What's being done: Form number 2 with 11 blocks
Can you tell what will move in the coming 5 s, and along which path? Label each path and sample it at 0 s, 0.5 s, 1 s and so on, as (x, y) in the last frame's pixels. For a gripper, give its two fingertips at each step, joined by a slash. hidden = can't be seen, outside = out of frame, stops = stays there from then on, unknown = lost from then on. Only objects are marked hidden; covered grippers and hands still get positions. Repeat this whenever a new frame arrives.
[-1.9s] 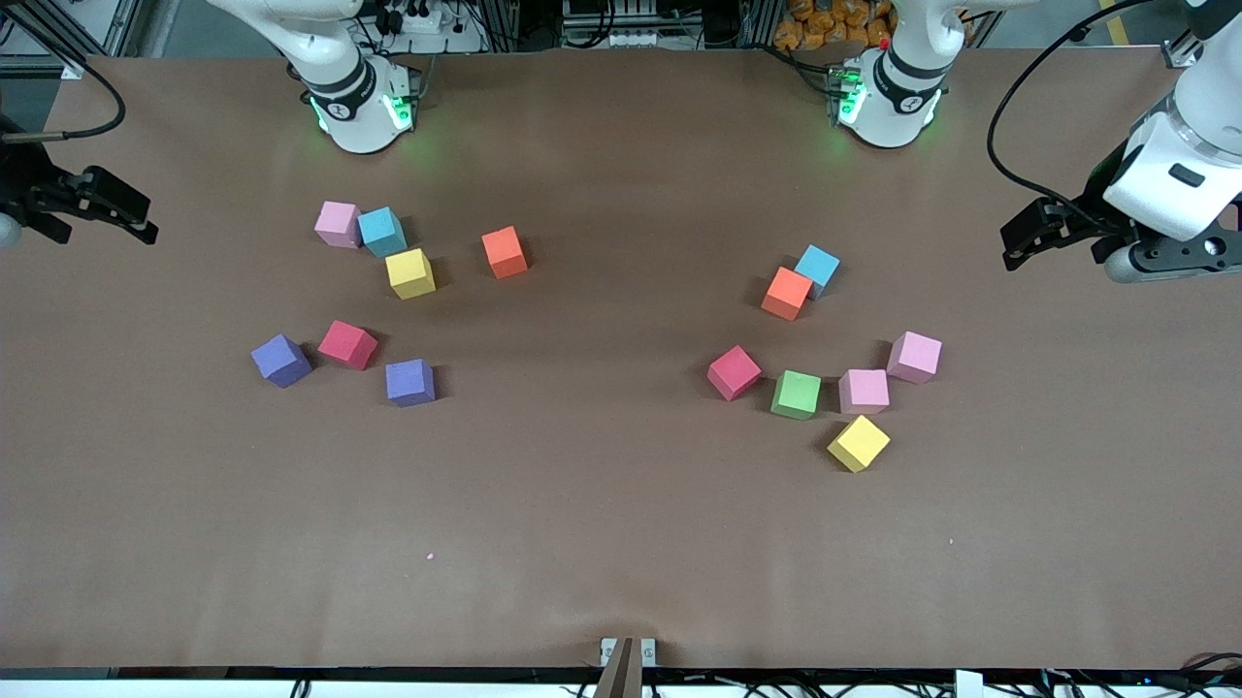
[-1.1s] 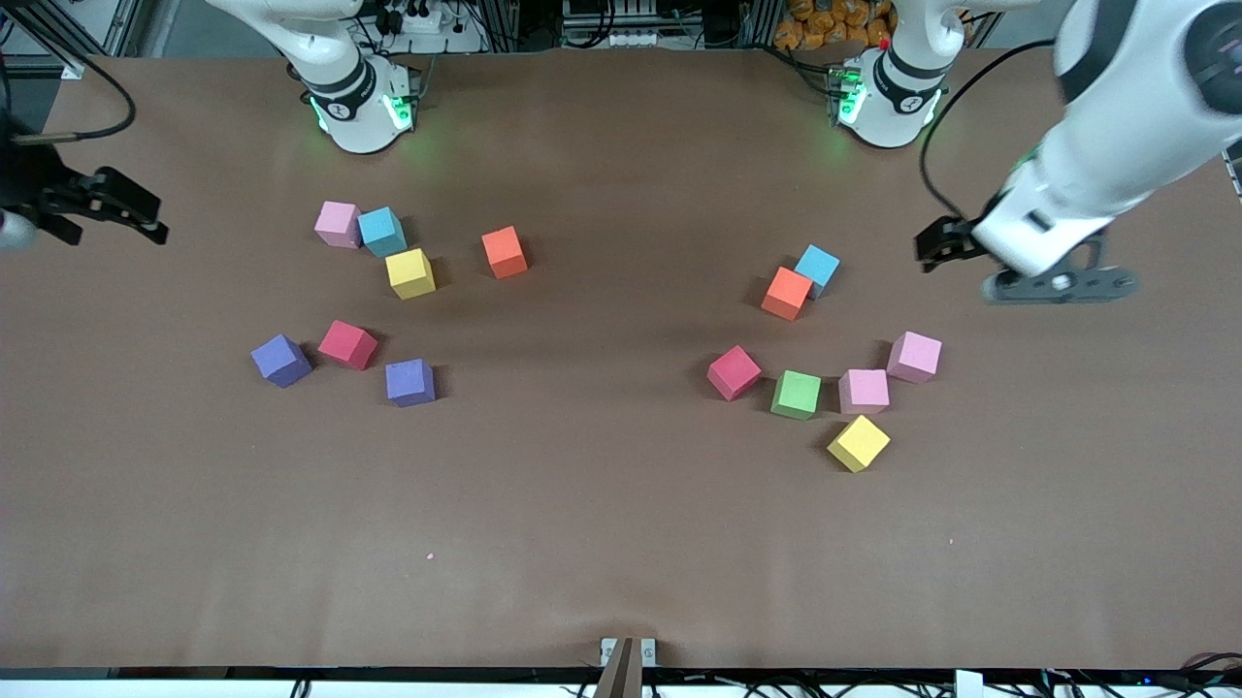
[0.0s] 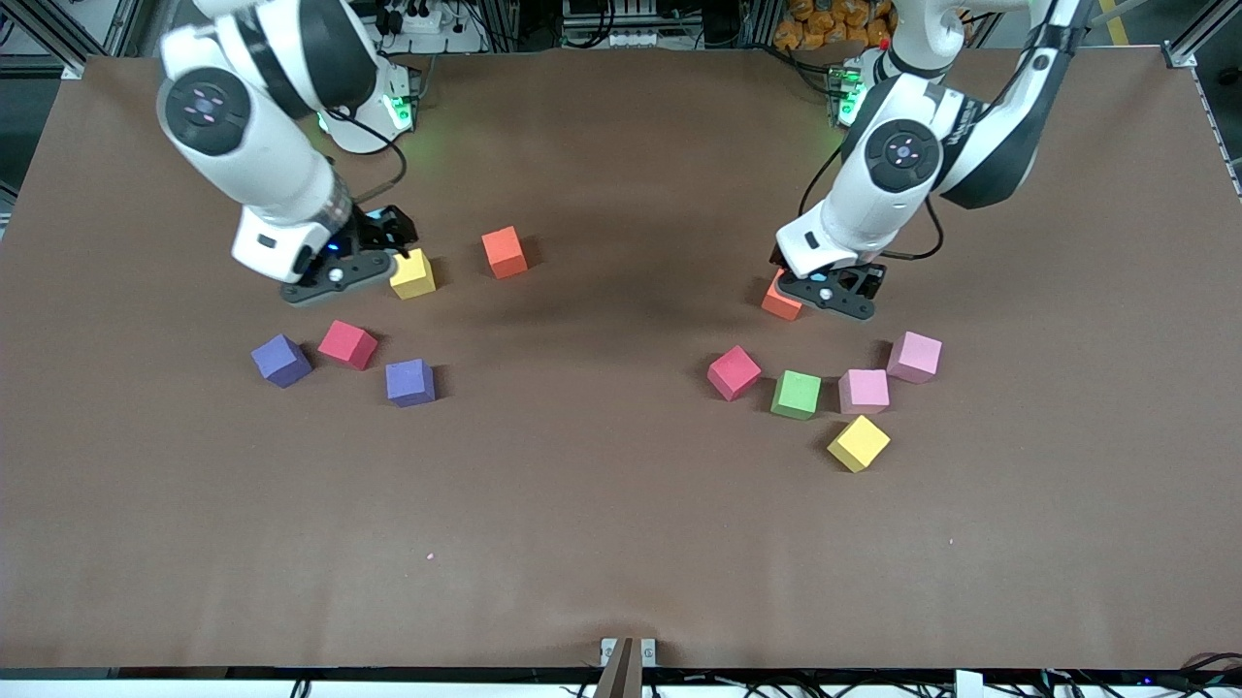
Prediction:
orange cube: (505, 252) (505, 252) (505, 252) (505, 252) (505, 252) (505, 252) (505, 252) (495, 256) (476, 264) (464, 271) (452, 277)
orange cube: (786, 293) (786, 293) (786, 293) (786, 293) (786, 293) hidden hidden hidden (702, 254) hidden hidden
robot's left gripper: (787, 277)/(842, 295) (782, 277)/(833, 295) (772, 290)/(821, 306) (771, 291)/(818, 306) (770, 289)/(817, 303) (764, 281)/(811, 295) (770, 283)/(801, 292) (751, 278)/(780, 284) (687, 236)/(717, 238) (640, 206)/(669, 206) (611, 203)/(639, 203)
robot's right gripper: (342, 275)/(404, 254) (415, 263)/(467, 241) (467, 274)/(512, 251) (471, 267)/(515, 246) (482, 258)/(525, 237) (482, 258)/(524, 237) (486, 261)/(524, 245) (493, 257)/(520, 246) (453, 268)/(483, 257) (420, 276)/(449, 264) (421, 281)/(450, 268)

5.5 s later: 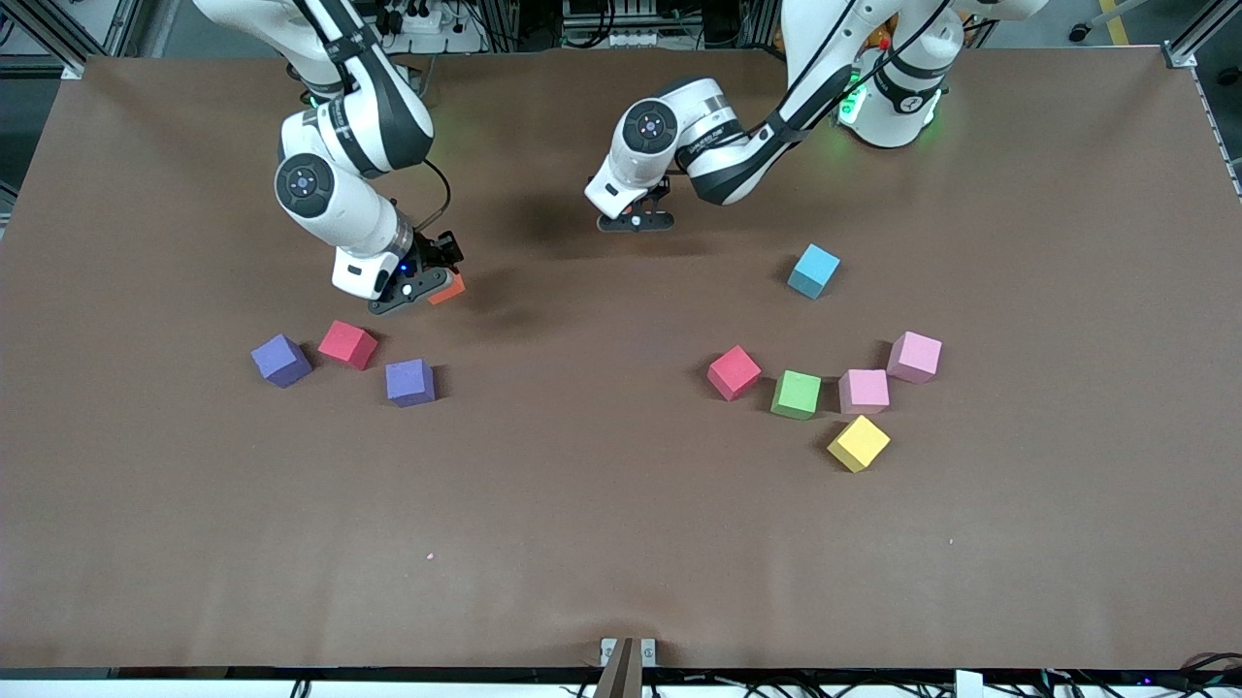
orange cube: (441, 283) (446, 285) (471, 273) (524, 239) (563, 227) (574, 223) (579, 213) (583, 208) stops
red cube: (734, 372) (734, 372) (734, 372) (734, 372) (734, 372) (734, 372) (734, 372) (734, 372) (735, 374) (739, 357) (735, 330)
robot's left gripper: (608, 201)/(636, 200) (601, 206)/(646, 204) (609, 230)/(657, 223) (674, 306)/(720, 285) (721, 370)/(767, 344) (709, 379)/(753, 353) (714, 381)/(758, 356) (721, 383)/(763, 358) (723, 381)/(757, 361) (736, 371)/(763, 355) (728, 329)/(755, 311)
robot's right gripper: (425, 284)/(453, 270) (428, 287)/(455, 273) (448, 279)/(472, 260) (507, 247)/(522, 222) (560, 242)/(565, 216) (571, 240)/(573, 215) (575, 231)/(577, 206) (580, 223)/(582, 199) stops

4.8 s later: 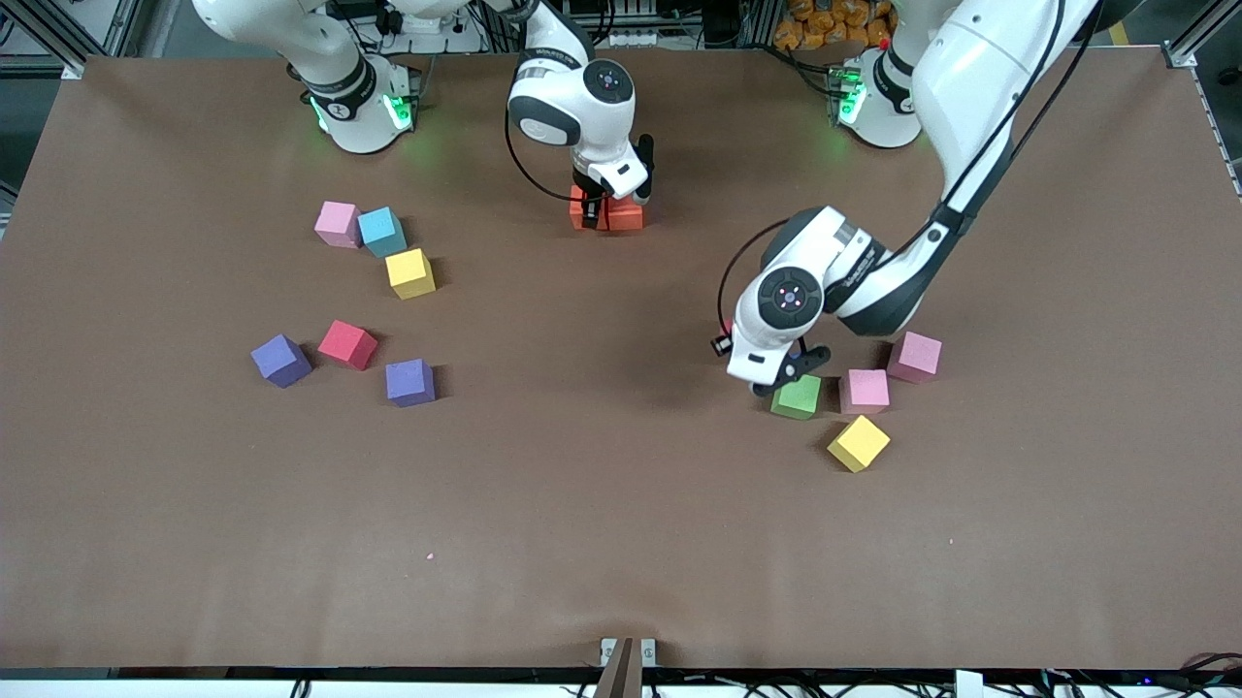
red cube: (741, 341) (724, 311) (707, 282) (694, 267) (687, 247) (679, 230) (671, 215) (663, 208) stops
robot's left gripper: (732, 343)/(760, 327) (719, 308)/(740, 287) (701, 284)/(716, 259) (691, 276)/(699, 249) (685, 258)/(688, 231) (680, 240)/(678, 213) (673, 230)/(670, 204) (667, 221)/(665, 195) stops
robot's right gripper: (587, 225)/(589, 201) (588, 230)/(590, 194) (590, 232)/(593, 192) (567, 234)/(574, 194) (494, 282)/(512, 239) (398, 331)/(432, 289) (364, 384)/(403, 345) (333, 404)/(367, 361) (328, 395)/(353, 349) (321, 385)/(341, 339) (326, 377)/(345, 330)

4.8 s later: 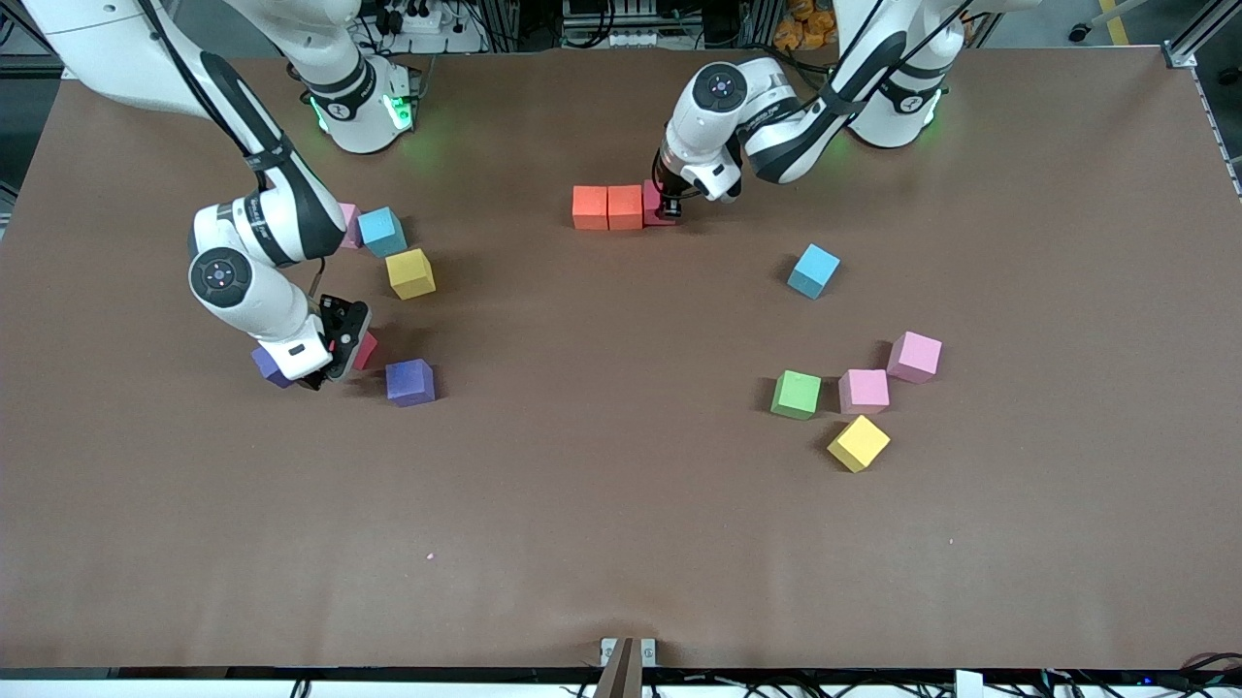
red cube: (347, 345) (347, 345) (347, 345) (352, 344) (352, 345) (351, 347) (363, 364) (442, 347) (503, 313) (547, 288) (598, 265)
robot's left gripper: (660, 215)/(660, 190) (663, 220)/(663, 195) (661, 222)/(661, 197) (659, 220)/(659, 195) (660, 226)/(659, 189) (659, 233)/(658, 190) (655, 235)/(654, 191) (650, 236)/(649, 193) (649, 238)/(648, 194) (673, 274)/(677, 228) (724, 316)/(734, 269)
robot's right gripper: (327, 377)/(346, 331) (321, 371)/(341, 324) (341, 356)/(358, 311) (347, 360)/(362, 320) (344, 362)/(360, 319) (342, 362)/(353, 333) (348, 381)/(361, 350) (427, 361)/(446, 331) (485, 325)/(511, 302) (528, 293)/(559, 279) (582, 259)/(614, 252)

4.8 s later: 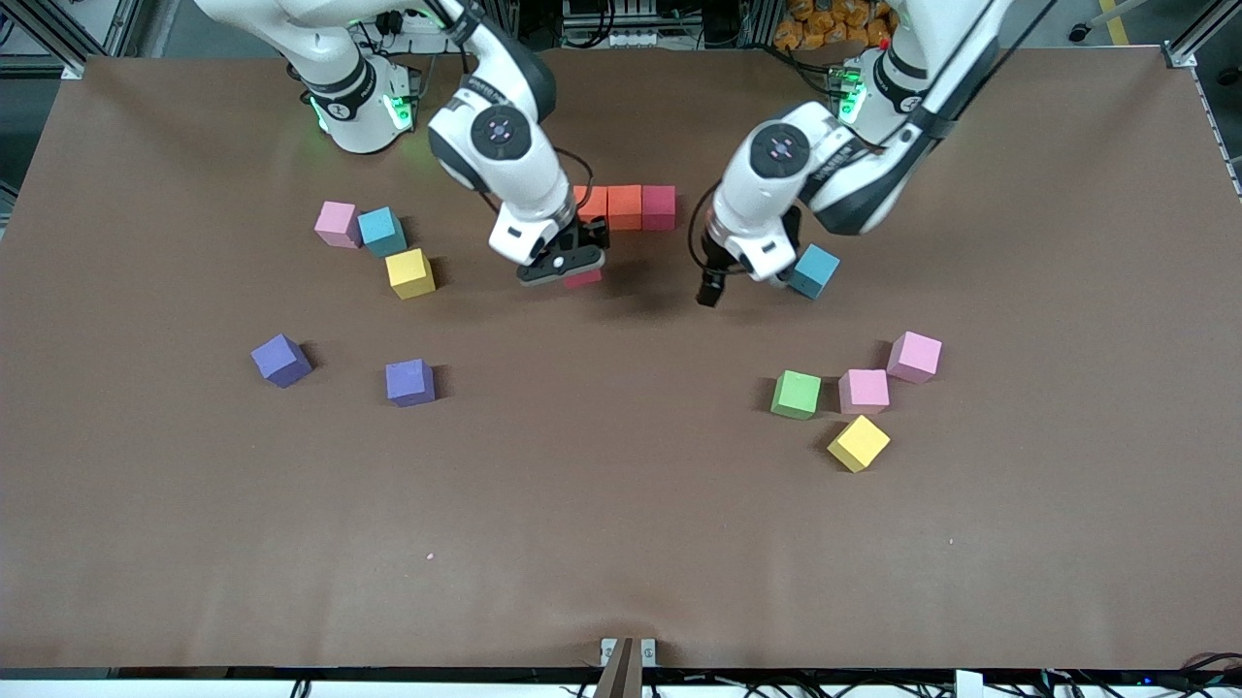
red cube: (578, 268) (632, 260) (657, 251) (657, 250) (656, 248) (657, 245) stops
robot's left gripper: (702, 299)/(709, 253) (759, 348)/(776, 300) (807, 399)/(834, 352) (820, 419)/(856, 379) (841, 437)/(880, 401) (857, 453)/(894, 416) (859, 457)/(895, 420) (858, 458)/(894, 421) (851, 462)/(887, 426) (846, 464)/(882, 428) (851, 460)/(875, 436)
robot's right gripper: (561, 270)/(592, 261) (622, 256)/(655, 254) (642, 251)/(672, 251) (642, 251)/(672, 252) (641, 251)/(671, 251) (642, 247)/(672, 248) (643, 244)/(673, 244) stops

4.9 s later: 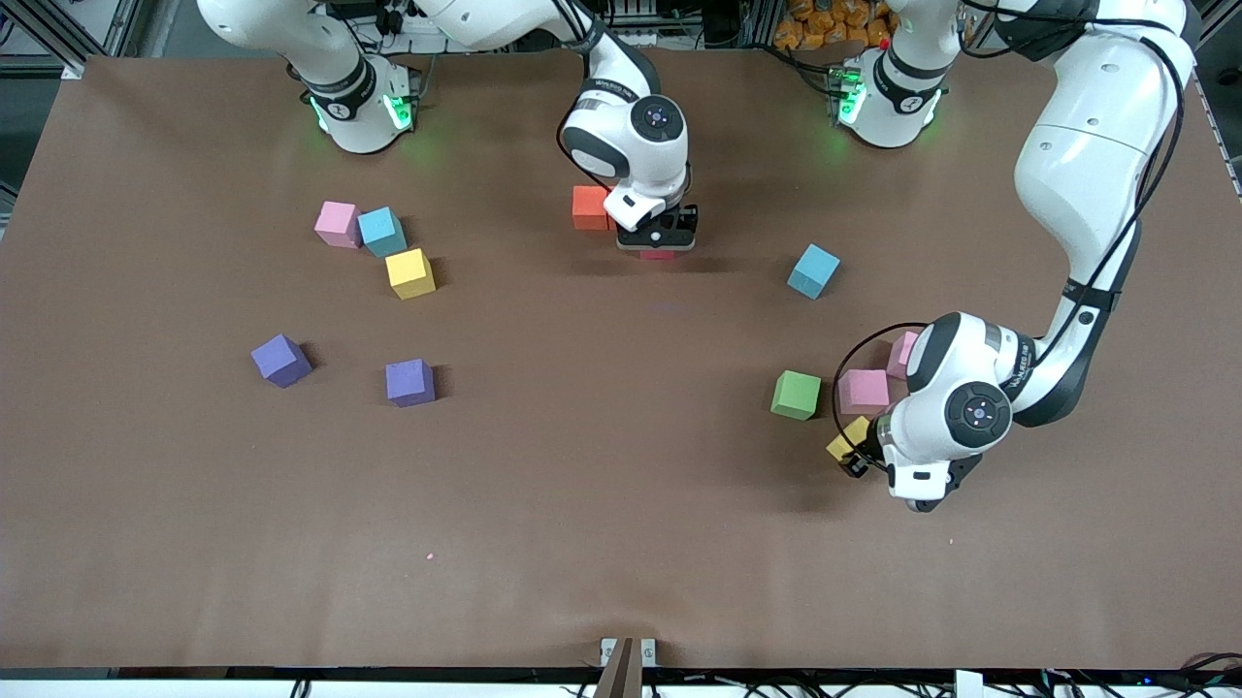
yellow cube: (856, 444) (858, 449) (848, 442) (797, 396) hidden hidden (667, 281) (663, 278) stops
robot's left gripper: (850, 461)/(876, 434) (854, 461)/(875, 439) (849, 461)/(872, 440) (790, 409)/(820, 395) (708, 333)/(740, 327) (667, 297)/(697, 293) (653, 280)/(682, 278) (649, 280)/(677, 279) stops
robot's right gripper: (636, 240)/(675, 240) (635, 238)/(679, 239) (623, 241)/(673, 240) (550, 263)/(605, 262) (442, 288)/(499, 278) (405, 274)/(459, 261) (380, 285)/(430, 269) (373, 284)/(421, 267) (381, 284)/(427, 267) (385, 283)/(429, 265) (394, 281)/(425, 268)

